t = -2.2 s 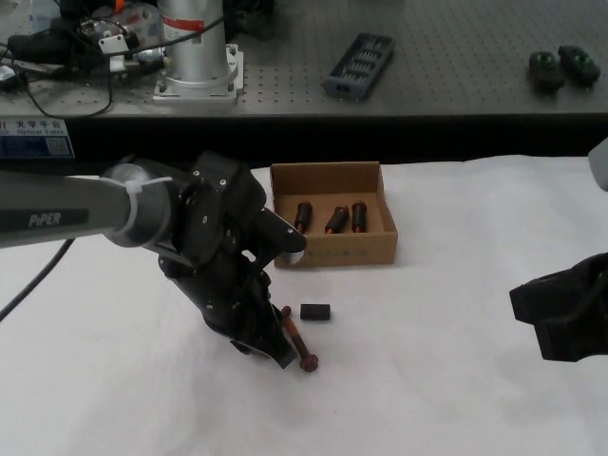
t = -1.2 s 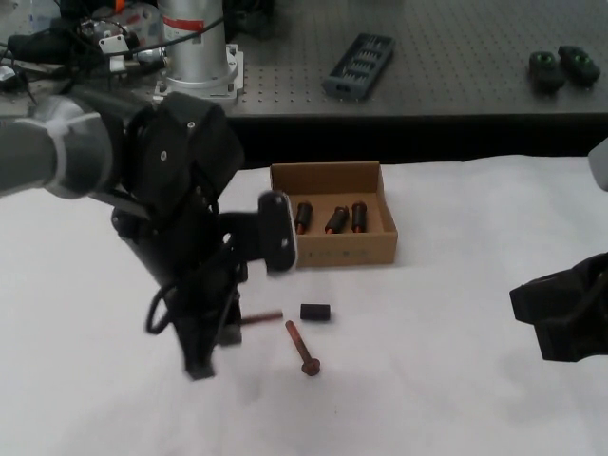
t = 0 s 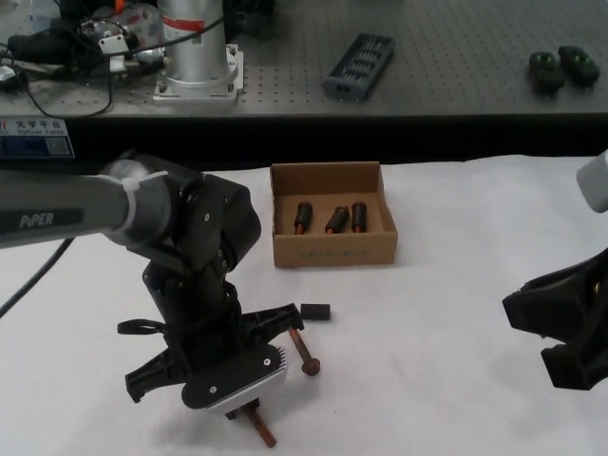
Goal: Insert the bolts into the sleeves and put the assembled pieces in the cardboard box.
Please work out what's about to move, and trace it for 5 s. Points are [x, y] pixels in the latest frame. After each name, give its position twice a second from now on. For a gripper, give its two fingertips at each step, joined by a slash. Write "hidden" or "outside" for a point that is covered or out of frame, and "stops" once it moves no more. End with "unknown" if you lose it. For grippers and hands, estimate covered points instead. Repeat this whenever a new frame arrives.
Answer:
rusty bolt: [252, 413] [252, 412] [252, 412] [252, 412] [252, 412] [252, 412] [252, 412] [252, 414] [254, 403] [262, 340] [278, 268]
black sleeve: [532, 312] [532, 312] [538, 328] hidden hidden hidden hidden hidden hidden hidden hidden
left gripper: [234, 416]/[257, 404] [229, 419]/[289, 389] [237, 425]/[284, 371] [259, 411]/[231, 333] [228, 414]/[290, 378] [227, 414]/[282, 385] [225, 414]/[274, 391] [236, 414]/[266, 401] [246, 400]/[261, 395] [254, 332]/[272, 330] [279, 254]/[288, 248]
right gripper: [507, 313]/[524, 297] [506, 314]/[524, 298] [513, 330]/[532, 313] [535, 379]/[550, 366] [535, 379]/[550, 366] [535, 380]/[550, 366] [535, 380]/[550, 367] [535, 380]/[550, 367] [532, 378]/[548, 365] [520, 370]/[535, 357] [422, 325]/[436, 314]

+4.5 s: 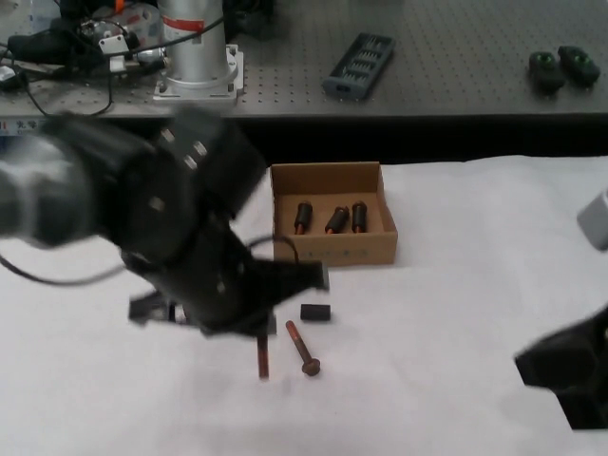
rusty bolt: [262, 340] [278, 268] [293, 196] [300, 158] [300, 142] [302, 130] [306, 122] [310, 114] [310, 112] [318, 113] [316, 149]
black sleeve: hidden hidden [307, 263] [308, 256] [311, 243] [314, 229] [317, 214] [320, 199] [320, 197] [321, 194] [322, 214]
left gripper: [254, 332]/[272, 330] [279, 254]/[288, 248] [304, 177]/[304, 167] [314, 138]/[311, 126] [315, 124]/[312, 111] [317, 111]/[314, 99] [321, 102]/[318, 90] [326, 93]/[321, 82] [326, 92]/[321, 81] [335, 94]/[331, 84] [332, 131]/[328, 120]
right gripper: [520, 370]/[535, 357] [422, 325]/[436, 314] [325, 280]/[337, 270] [289, 255]/[300, 245] [294, 244]/[305, 233] [298, 230]/[309, 219] [301, 212]/[312, 203] [304, 194]/[314, 187] [303, 191]/[314, 185] [304, 186]/[314, 183] [306, 207]/[316, 202]

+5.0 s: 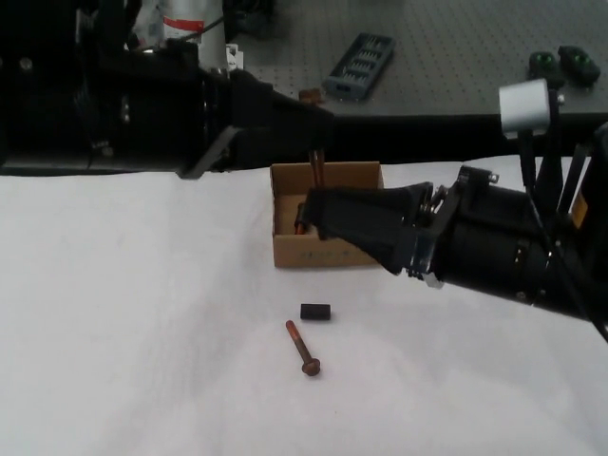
rusty bolt: [316, 149] [319, 147] [321, 144] [326, 147] [340, 170] [381, 165] [349, 156] [341, 175] [353, 215] [355, 224] [355, 226]
black sleeve: [322, 214] [324, 200] [327, 185] [330, 172] [338, 164] [378, 153] [346, 148] [338, 169] [351, 209] [355, 221] [355, 224]
bolt with black sleeve: hidden hidden hidden [359, 219] [359, 219] [359, 219] [359, 219] [359, 219] [365, 220] [374, 220] [375, 220]
left gripper: [332, 131]/[328, 120] [334, 130]/[330, 119] [336, 128]/[332, 118] [339, 126]/[334, 118] [347, 118]/[334, 125] [194, 208]/[185, 205] [61, 333]/[48, 326] outside outside outside outside
right gripper: [306, 207]/[316, 202] [308, 194]/[318, 188] [309, 180]/[320, 174] [312, 167]/[323, 161] [319, 159]/[329, 153] [360, 150]/[369, 143] [331, 146]/[340, 138] [326, 172]/[333, 160] [340, 213]/[357, 201] [341, 196]/[360, 179] [348, 197]/[362, 165]

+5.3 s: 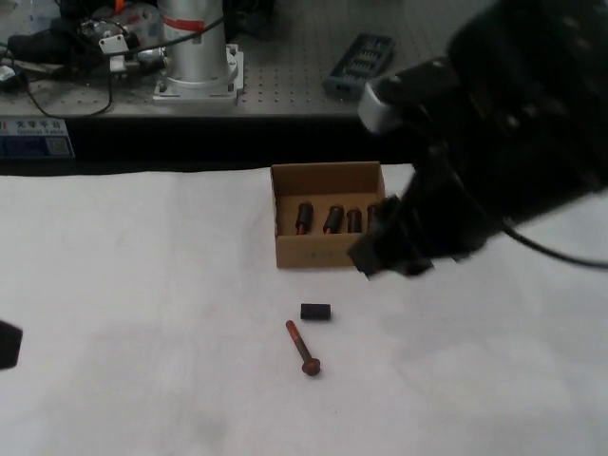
black sleeve: [315, 312] [315, 312] [315, 312] [315, 312] [315, 312] [315, 312] [315, 312] [315, 312] [315, 312] [316, 314] [323, 285]
left gripper: [19, 349]/[5, 342] [75, 412]/[30, 393] [97, 418]/[68, 406] [84, 428]/[58, 415] [82, 429]/[56, 416] [82, 429]/[56, 416] [82, 429]/[56, 416] [82, 429]/[56, 416] [82, 429]/[56, 416] [82, 429]/[56, 416] [81, 419]/[55, 403]
right gripper: [354, 260]/[378, 217] [454, 298]/[492, 259] [450, 306]/[494, 274] [336, 313]/[359, 280] [321, 307]/[336, 276] [317, 308]/[328, 276] [304, 321]/[315, 287] [301, 328]/[310, 296] [316, 323]/[320, 302] [317, 324]/[321, 306] [324, 294]/[329, 277]

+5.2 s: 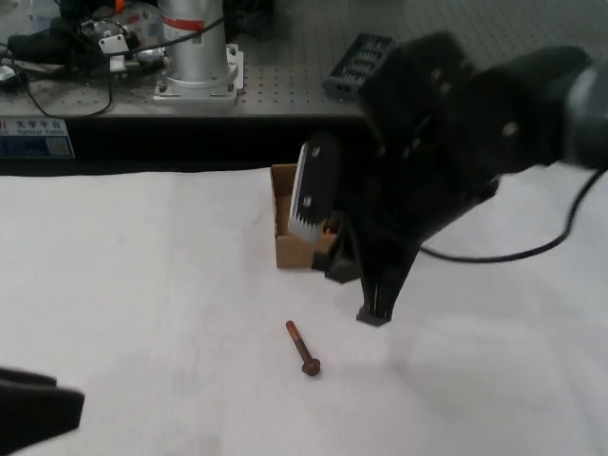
rusty bolt: [303, 349] [303, 349] [303, 349] [303, 349] [303, 349] [303, 349] [303, 349] [304, 348] [301, 351] [297, 357] [292, 321]
black sleeve: [328, 264] [390, 272] [464, 298] [464, 334] [456, 337] [452, 327] [451, 326] [448, 318] [446, 311] stops
left gripper: [81, 411]/[54, 394] [138, 333]/[95, 304] [257, 344]/[246, 277] [273, 373]/[285, 316] [275, 370]/[300, 320] [277, 374]/[305, 327] [289, 372]/[318, 330] [298, 371]/[324, 335] [302, 374]/[321, 350] [300, 377]/[312, 367] [300, 336]/[307, 325]
right gripper: [328, 274]/[334, 256] [389, 289]/[402, 265] [461, 324]/[476, 294] [462, 359]/[477, 327] [454, 361]/[469, 329] [450, 352]/[465, 320] [449, 351]/[465, 318] [446, 343]/[462, 311] [443, 336]/[459, 305] stops

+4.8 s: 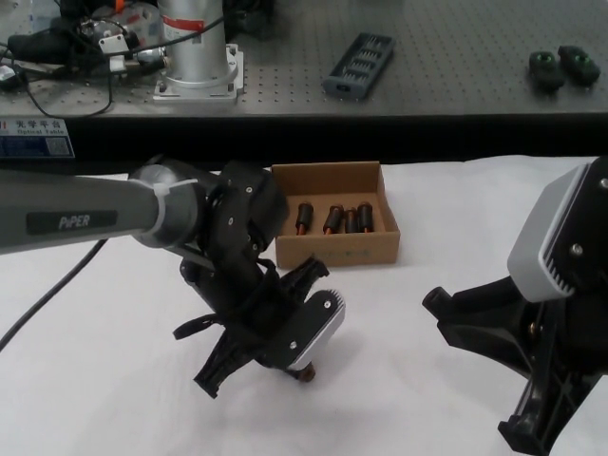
rusty bolt: [295, 356] [286, 268] [268, 95] [260, 44] [257, 74] [257, 105] [257, 89] [258, 69] [271, 72] [283, 75] [286, 99]
black sleeve: [445, 309] [445, 309] [438, 276] [391, 223] [345, 212] [317, 189] [306, 182] [300, 179] [299, 168] [297, 158] [299, 158]
left gripper: [299, 376]/[312, 367] [300, 276]/[301, 263] [317, 76]/[313, 66] [279, 17]/[271, 11] [265, 42]/[259, 36] [267, 71]/[261, 64] [267, 55]/[260, 49] [268, 35]/[261, 30] [281, 39]/[274, 34] [294, 44]/[287, 39] [295, 69]/[288, 63]
right gripper: [443, 334]/[458, 303] [443, 334]/[458, 303] [430, 298]/[446, 273] [379, 241]/[392, 220] [333, 228]/[345, 208] [308, 207]/[320, 188] [298, 202]/[310, 183] [292, 201]/[304, 182] [291, 189]/[302, 171] [290, 178]/[301, 161] [291, 178]/[303, 162]

